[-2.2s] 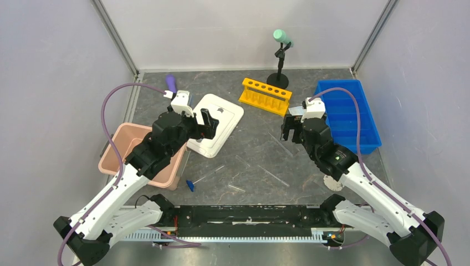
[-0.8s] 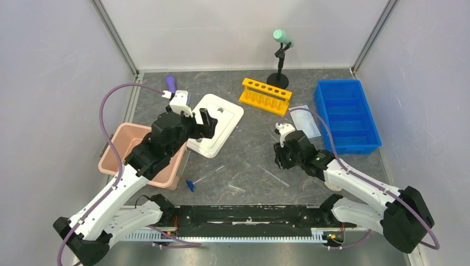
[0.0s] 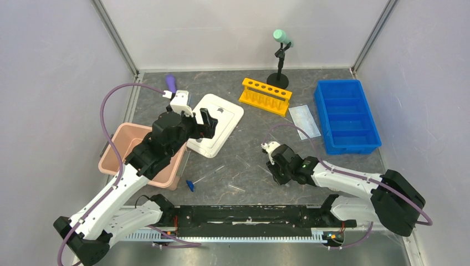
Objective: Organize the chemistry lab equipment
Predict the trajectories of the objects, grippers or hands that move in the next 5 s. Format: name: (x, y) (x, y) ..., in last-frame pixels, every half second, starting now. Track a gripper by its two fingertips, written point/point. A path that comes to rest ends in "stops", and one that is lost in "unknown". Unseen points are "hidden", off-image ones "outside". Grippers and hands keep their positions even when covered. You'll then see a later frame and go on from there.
long clear pipette: (273, 176) (276, 175) (274, 163) hidden hidden (342, 126) stops
robot's right gripper: (274, 179)/(277, 177) (275, 175)/(275, 175) (274, 144)/(274, 144) (316, 114)/(316, 114) (342, 120)/(342, 120) (349, 123)/(349, 123) (347, 120)/(347, 120) (346, 110)/(348, 114) (327, 101)/(332, 103) (285, 130)/(291, 128) (280, 142)/(285, 138)

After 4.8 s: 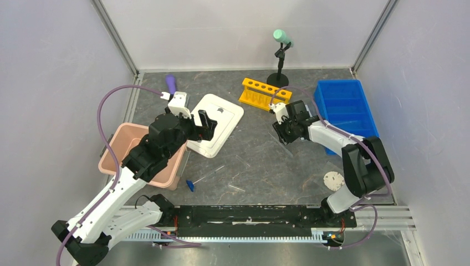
clear pipette: (281, 145) (281, 145) (281, 145) (284, 140) (307, 121) (335, 122) (343, 123) (344, 127) stops
robot's right gripper: (281, 141)/(286, 137) (280, 143)/(285, 140) (280, 145)/(281, 144) (278, 138)/(278, 138) (308, 111)/(308, 111) (339, 120)/(339, 120) (352, 121)/(352, 121) (350, 126)/(350, 127) (350, 118)/(351, 121) (331, 107)/(335, 110) (295, 128)/(305, 127)

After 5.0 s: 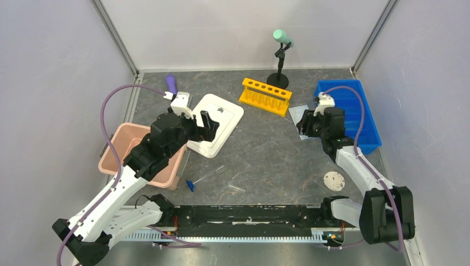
robot's left gripper: (197, 119)/(218, 123) (201, 127)/(221, 132) (200, 129)/(220, 133) stops
robot's right gripper: (297, 125)/(307, 125) (288, 136)/(295, 133) (289, 141)/(295, 138) (290, 143)/(295, 141) (291, 144)/(292, 143) (290, 148)/(292, 147) (291, 150)/(293, 149) (292, 150)/(292, 150) (293, 147)/(293, 147) (305, 130)/(305, 130) (339, 118)/(339, 118)

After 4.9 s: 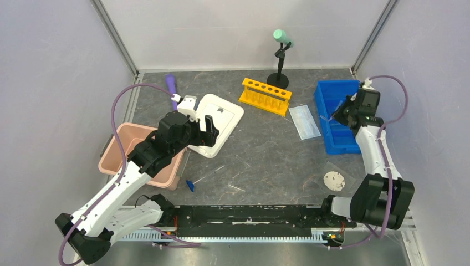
robot's right gripper: (333, 115)/(333, 115) (351, 127)/(351, 127) (354, 140)/(354, 140) (352, 144)/(352, 144) (354, 139)/(355, 142) (350, 118)/(353, 121) (292, 117)/(296, 116) (263, 117)/(267, 115) (262, 117)/(266, 115) (262, 123)/(266, 120) (261, 123)/(262, 123)

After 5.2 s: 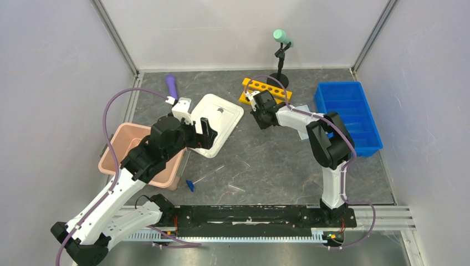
robot's right gripper: (263, 126)/(263, 125) (279, 151)/(280, 150) (278, 151)/(280, 150) (279, 151)/(279, 151) (282, 149)/(283, 149) (307, 126)/(307, 126) (337, 122)/(337, 122) (345, 130)/(345, 131) (347, 141)/(347, 141) (348, 139)/(348, 141) (352, 132)/(353, 136)

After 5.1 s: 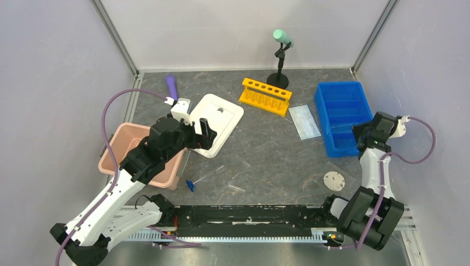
clear glass test tube: (242, 160) (242, 160) (242, 160) (242, 160) (242, 160) (245, 159) (251, 153) (236, 137) (234, 135) (237, 135) (239, 137)
robot's left gripper: (195, 128)/(215, 132) (196, 128)/(217, 133) (191, 127)/(213, 130) (176, 125)/(199, 127) (172, 125)/(195, 125) (173, 125)/(195, 125) (183, 126)/(205, 128) (216, 134)/(233, 138) (225, 138)/(241, 142) (230, 141)/(240, 143) (231, 141)/(240, 143)
robot's right gripper: (355, 126)/(356, 130) (320, 112)/(323, 114) (265, 141)/(269, 139) (236, 147)/(240, 144) (235, 155)/(238, 152) (237, 156)/(239, 154) (246, 145)/(247, 145) (233, 127)/(234, 127) (232, 125)/(233, 125) (236, 126)/(237, 126) (240, 129)/(241, 129)

